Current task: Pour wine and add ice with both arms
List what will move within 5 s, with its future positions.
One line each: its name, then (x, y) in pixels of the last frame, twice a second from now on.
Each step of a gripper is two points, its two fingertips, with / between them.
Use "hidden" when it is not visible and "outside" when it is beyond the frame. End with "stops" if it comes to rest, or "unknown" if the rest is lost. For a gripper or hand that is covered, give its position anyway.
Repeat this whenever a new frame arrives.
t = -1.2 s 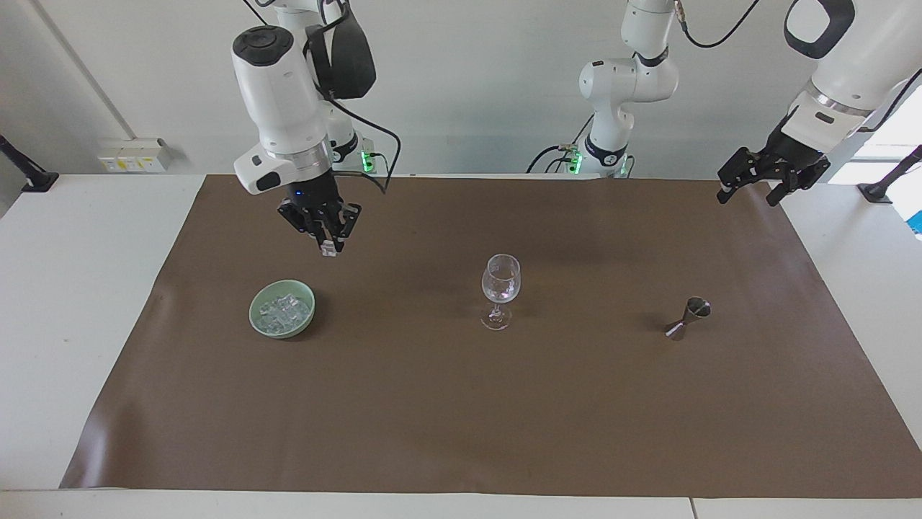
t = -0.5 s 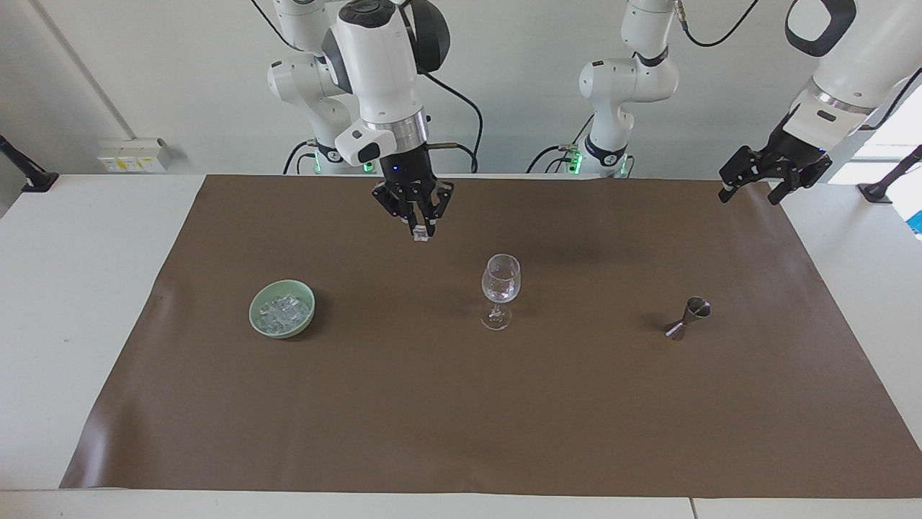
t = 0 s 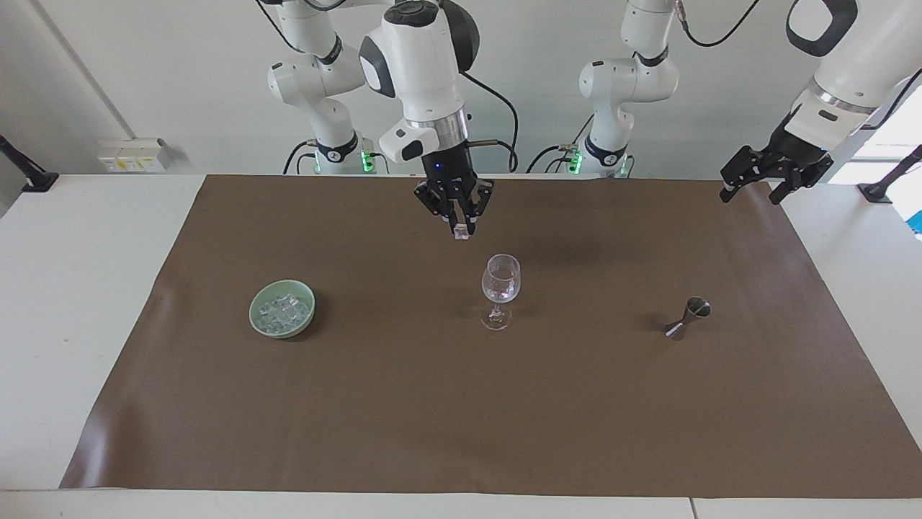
clear ice cube: (461, 231) (484, 244) (499, 256) (504, 260) (503, 262) (502, 278) (501, 288) stops
robot's right gripper: (456, 232)/(470, 232) (482, 243)/(496, 243) (493, 259)/(506, 259) (500, 262)/(514, 262) (499, 265)/(512, 265) (494, 264)/(516, 265) (493, 253)/(521, 255) (447, 267)/(493, 273) (393, 269)/(440, 279) (334, 240)/(382, 254) (282, 225)/(329, 238)

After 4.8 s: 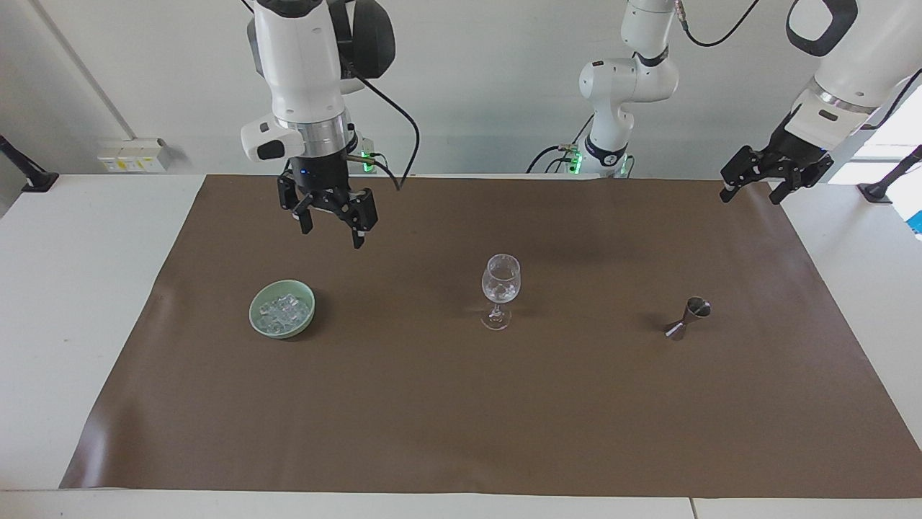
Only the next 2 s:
robot's right gripper: (308, 231)/(356, 245) (250, 223)/(297, 234) (207, 224)/(253, 233) (196, 199)/(243, 208) (195, 193)/(243, 202)

